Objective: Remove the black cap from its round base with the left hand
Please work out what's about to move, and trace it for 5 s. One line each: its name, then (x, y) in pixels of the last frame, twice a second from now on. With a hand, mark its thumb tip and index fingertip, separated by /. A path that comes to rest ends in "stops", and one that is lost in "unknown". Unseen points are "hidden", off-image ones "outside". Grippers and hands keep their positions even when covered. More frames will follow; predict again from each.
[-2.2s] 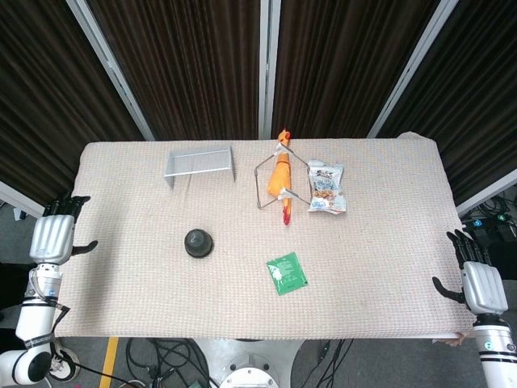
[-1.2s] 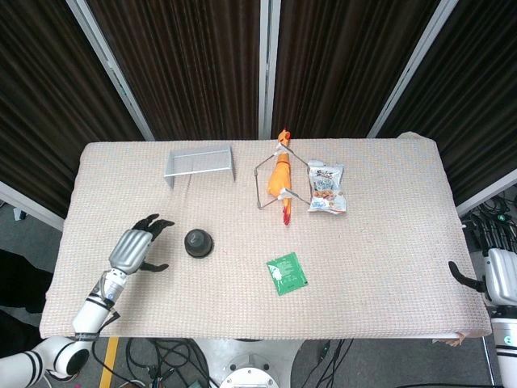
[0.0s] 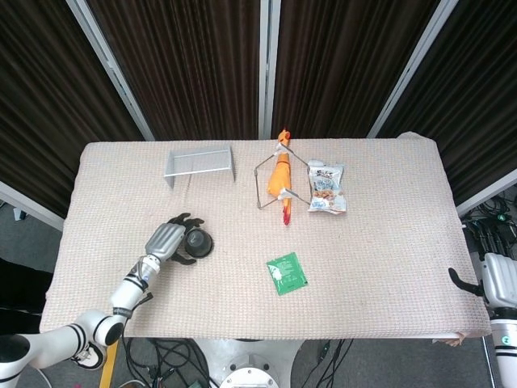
black dome cap: (198, 242) (198, 242) (199, 241) (197, 234) (194, 217) (192, 203) (184, 205) (188, 228) (218, 243) (185, 217) (185, 212)
round black base: (200, 244) (200, 244) (200, 243) (199, 237) (196, 220) (194, 205) (186, 208) (190, 231) (219, 245) (187, 220) (186, 214)
left robot hand: (195, 260)/(204, 221) (196, 261)/(204, 222) (200, 259)/(207, 223) (200, 252)/(205, 219) (198, 236)/(202, 203) (196, 222)/(201, 188) (188, 224)/(192, 191) (189, 247)/(197, 215) (217, 262)/(229, 228) (187, 236)/(193, 203) (186, 230)/(192, 197)
right robot hand: (450, 269)/(468, 222) (451, 270)/(468, 223) (452, 270)/(469, 223) (451, 271)/(469, 224) (451, 272)/(469, 225) (451, 274)/(468, 227) (449, 276)/(465, 229) (446, 277)/(462, 231) (443, 278)/(458, 233) stops

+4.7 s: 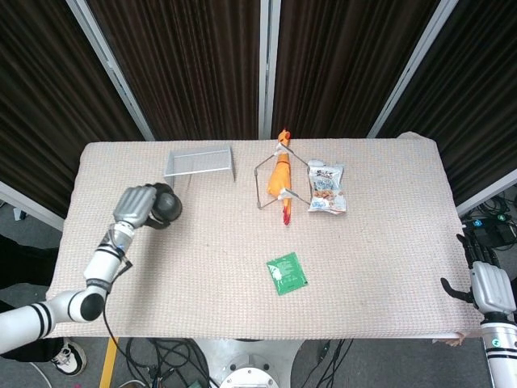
black dome cap: (166, 205) (197, 216) (189, 216) (192, 227) (193, 234) (195, 232) (194, 234) (194, 234) (194, 231) (178, 218) (161, 214)
round black base: (168, 208) (198, 219) (191, 218) (194, 229) (195, 236) stops
left robot hand: (169, 224)/(173, 192) (198, 235)/(205, 201) (191, 234)/(197, 202) (195, 244)/(200, 213) (195, 251)/(200, 221) (198, 249)/(203, 217) (197, 252)/(203, 214) (193, 250)/(201, 214) (191, 246)/(200, 210) (177, 234)/(183, 198) (159, 230)/(162, 188)
right robot hand: (442, 279)/(457, 235) (445, 280)/(460, 237) (441, 280)/(456, 237) (447, 275)/(464, 229) stops

